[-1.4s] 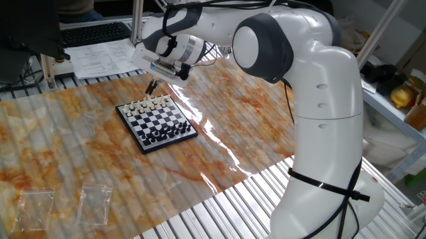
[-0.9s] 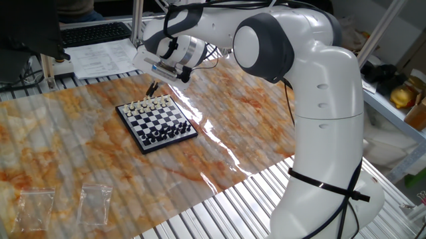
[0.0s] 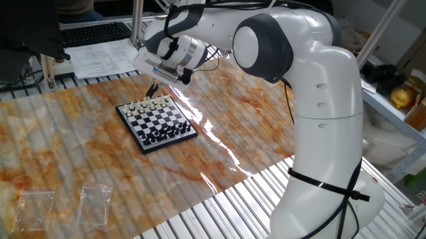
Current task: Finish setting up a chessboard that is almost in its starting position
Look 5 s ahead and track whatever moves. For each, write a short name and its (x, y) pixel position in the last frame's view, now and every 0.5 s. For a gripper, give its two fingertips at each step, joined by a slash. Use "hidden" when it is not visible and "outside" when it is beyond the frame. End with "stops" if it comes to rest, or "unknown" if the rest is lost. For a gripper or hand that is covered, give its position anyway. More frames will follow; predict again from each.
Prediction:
gripper: (149, 96)/(149, 96) (148, 97)/(148, 97) (148, 97)/(148, 97) (149, 97)/(149, 97) (149, 97)/(149, 97) (149, 97)/(149, 97) (149, 97)/(149, 97) (159, 99)/(138, 89) (161, 94)/(138, 85) (166, 91)/(143, 85) (170, 88)/(146, 84)

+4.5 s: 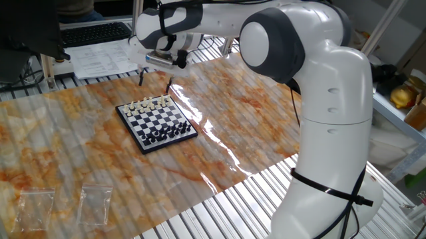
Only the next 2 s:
gripper: (165, 91)/(142, 85) (169, 89)/(146, 84) (172, 87)/(148, 83) (174, 86)/(150, 82) (176, 85)/(152, 82)

